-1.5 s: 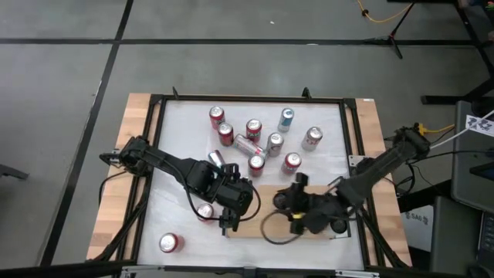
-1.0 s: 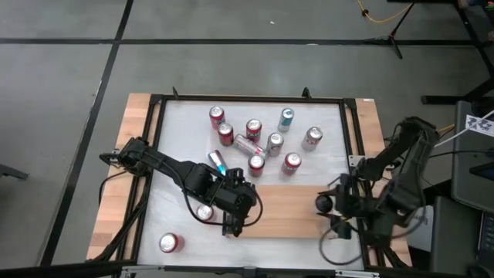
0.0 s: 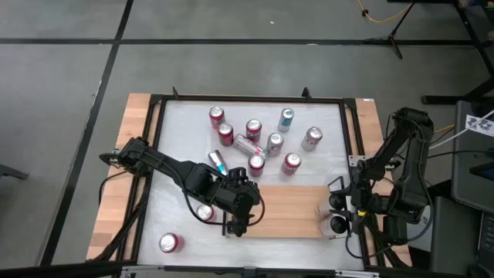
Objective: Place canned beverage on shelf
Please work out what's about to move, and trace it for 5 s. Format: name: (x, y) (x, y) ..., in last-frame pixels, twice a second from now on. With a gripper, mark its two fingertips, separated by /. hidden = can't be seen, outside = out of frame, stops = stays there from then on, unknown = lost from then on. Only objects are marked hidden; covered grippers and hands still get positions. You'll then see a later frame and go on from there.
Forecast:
robot's left gripper: (254, 194)/(254, 215) (255, 194)/(255, 215) (255, 194)/(255, 215) (255, 194)/(255, 215) (255, 194)/(255, 215) (256, 189)/(258, 209) (260, 168)/(265, 186) (262, 147)/(267, 165) (262, 137)/(269, 154) (262, 134)/(269, 154) (256, 111)/(268, 128)
robot's right gripper: (330, 209)/(331, 195) (331, 210)/(332, 196) (331, 212)/(332, 194) (331, 213)/(332, 194) (333, 215)/(333, 196) (334, 210)/(335, 190) (328, 202)/(331, 182) (319, 188)/(324, 169) stops

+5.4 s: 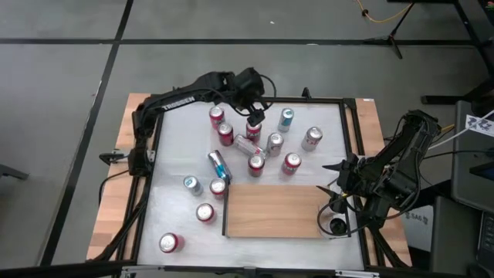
red soda can with white lettering: (253, 130) (253, 130) (253, 130) (254, 130) (255, 129) (256, 128) (257, 126) (265, 148) (278, 186) (289, 216) hidden
robot's left gripper: (252, 99)/(262, 115) (252, 112)/(258, 129) (250, 120)/(256, 136) (252, 119)/(258, 135) (252, 117)/(258, 134) (253, 119)/(258, 132) (256, 116)/(260, 126) (266, 125)/(270, 138) (277, 186)/(279, 201) (287, 203)/(289, 217) (282, 209)/(285, 222)

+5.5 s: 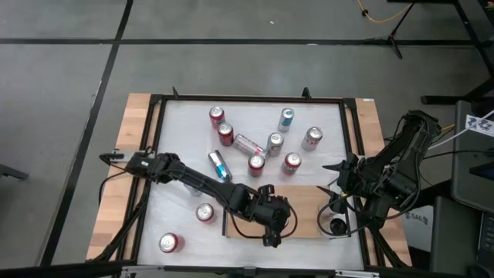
red soda can with white lettering: hidden hidden hidden hidden hidden (277, 225) (277, 225) (278, 225) (282, 225) (286, 225) (287, 225)
robot's left gripper: (281, 213)/(282, 226) (280, 215)/(282, 228) (282, 217)/(283, 231) (282, 217)/(283, 231) (283, 213)/(284, 234) (281, 214)/(281, 236) (262, 227)/(264, 248) (260, 223)/(262, 234) (268, 225)/(269, 231) (276, 221)/(277, 226) (268, 223)/(268, 229)
robot's right gripper: (317, 185)/(323, 167) (317, 185)/(323, 167) (317, 185)/(323, 167) (317, 185)/(323, 167) (317, 186)/(322, 168) (313, 195)/(317, 175) (312, 203)/(314, 182) stops

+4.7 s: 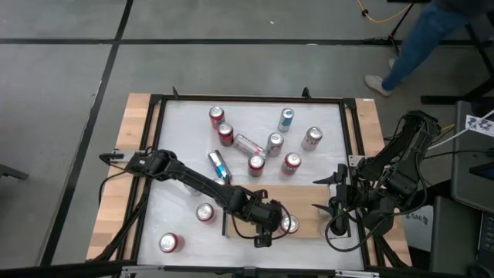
red soda can with white lettering: (287, 225) (287, 225) (295, 225) (298, 225) stops
robot's left gripper: (272, 221)/(272, 226) (273, 224)/(273, 230) (286, 223)/(287, 229) (283, 221)/(283, 226) (267, 215)/(268, 220) (266, 216)/(267, 221) (271, 216)/(271, 221) (283, 213)/(284, 218) (289, 220)/(290, 226) (291, 222)/(292, 228) (287, 225)/(287, 230)
robot's right gripper: (312, 203)/(314, 183) (312, 203)/(314, 183) (312, 203)/(314, 183) (311, 212)/(311, 191) (297, 231)/(292, 210) (304, 242)/(296, 223) (309, 246)/(300, 227) (312, 244)/(303, 225) stops

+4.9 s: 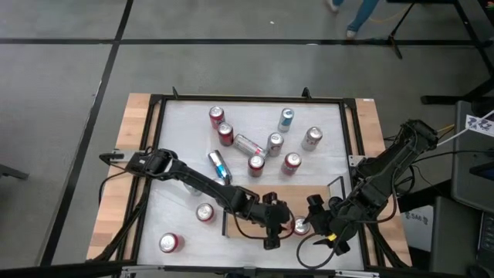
red soda can with white lettering: (300, 225) (303, 226) (306, 227) (308, 226) stops
robot's left gripper: (286, 224)/(286, 230) (295, 224)/(295, 230) (296, 224)/(297, 229) (300, 223)/(301, 228) (294, 220)/(294, 225) (274, 195)/(274, 200) (247, 154)/(247, 160) (240, 158)/(240, 163) (240, 165)/(240, 169) stops
robot's right gripper: (312, 242)/(303, 223) (311, 242)/(303, 223) (311, 240)/(303, 221) (311, 239)/(303, 221) (310, 239)/(302, 220) (301, 212)/(295, 192) (290, 163)/(292, 146) (288, 153)/(296, 139) (289, 155)/(298, 142) (288, 159)/(297, 147) (288, 160)/(298, 149)

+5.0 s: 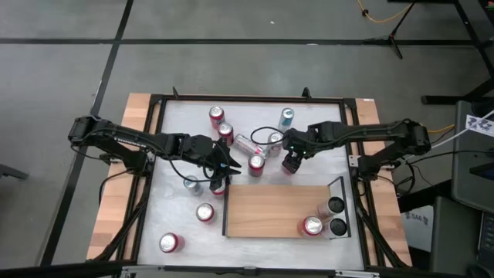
red soda can: (291, 164) (291, 164) (291, 164) (291, 164) (291, 164) (291, 164) (292, 162) (293, 160) (292, 169) (299, 198) (303, 204)
robot's right gripper: (288, 160)/(298, 149) (285, 163)/(295, 152) (286, 163)/(295, 152) (288, 164)/(296, 154) (288, 167)/(297, 153) (288, 166)/(296, 153) (290, 167)/(297, 156) (292, 168)/(298, 156) (292, 172)/(297, 158) (301, 201)/(303, 185) (305, 207)/(307, 191)

